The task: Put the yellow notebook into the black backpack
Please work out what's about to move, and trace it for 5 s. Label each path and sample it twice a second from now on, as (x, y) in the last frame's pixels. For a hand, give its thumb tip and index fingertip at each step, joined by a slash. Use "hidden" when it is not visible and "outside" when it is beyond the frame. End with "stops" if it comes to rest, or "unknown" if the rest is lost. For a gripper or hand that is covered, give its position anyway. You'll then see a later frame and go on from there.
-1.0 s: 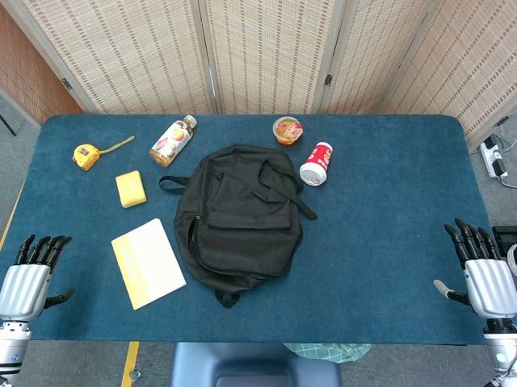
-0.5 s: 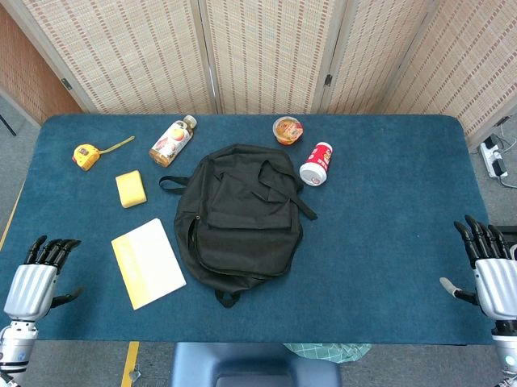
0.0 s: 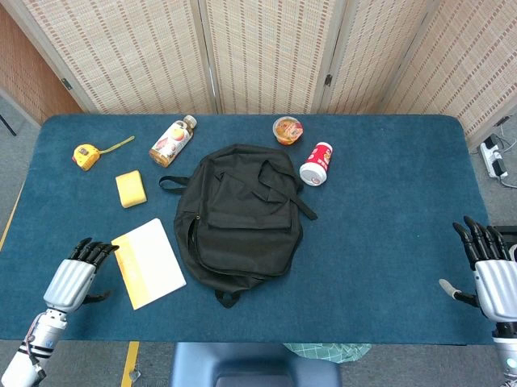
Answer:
yellow and white notebook: (148, 264) (148, 264) (148, 263) (149, 263) (155, 262) (163, 254) (168, 248) (168, 245) (167, 245) (159, 248) (143, 244)
left robot hand: (111, 293)/(119, 247) (120, 291)/(129, 246) (125, 288)/(134, 246) (128, 286)/(138, 245) (135, 284)/(143, 247) (146, 277)/(152, 244) (155, 270)/(161, 245) (157, 268)/(157, 254) (154, 268)/(155, 259) (142, 269)/(141, 260) (124, 265)/(122, 258)
right robot hand: (440, 281)/(453, 223) (439, 281)/(452, 224) (438, 282)/(451, 225) (439, 282)/(451, 226) (439, 282)/(453, 226) (441, 283)/(455, 226) (442, 283)/(456, 227) (442, 283)/(457, 227) (442, 283)/(458, 227) (416, 284)/(425, 226) (334, 289)/(320, 244)

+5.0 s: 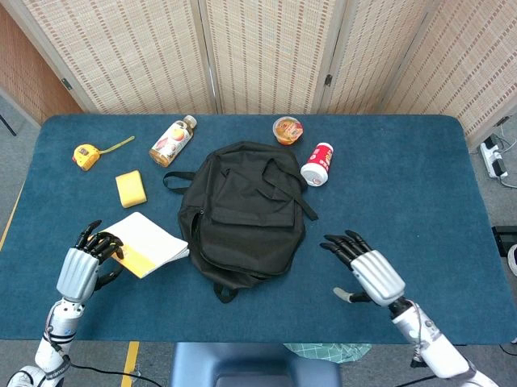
yellow and white notebook: (143, 244) (143, 243) (142, 243) (141, 241) (162, 255) (191, 272) (226, 278) (242, 266) (239, 240) (229, 227) (241, 225)
left robot hand: (124, 265)/(122, 258) (122, 265)/(122, 257) (122, 263)/(121, 256) (121, 263)/(120, 255) (136, 276)/(136, 268) (164, 292)/(165, 285) (197, 296)/(200, 289) (214, 280)/(219, 273) (212, 248)/(218, 244) (204, 234)/(208, 227) (221, 234)/(224, 225)
right robot hand: (334, 289)/(320, 244) (283, 281)/(266, 243) (263, 276)/(248, 241) (259, 263)/(248, 228) (249, 235)/(244, 211) (237, 211)/(240, 192) (230, 202)/(236, 182) (226, 205)/(233, 182) (225, 215)/(229, 188) (223, 220)/(225, 191) (221, 221)/(224, 193)

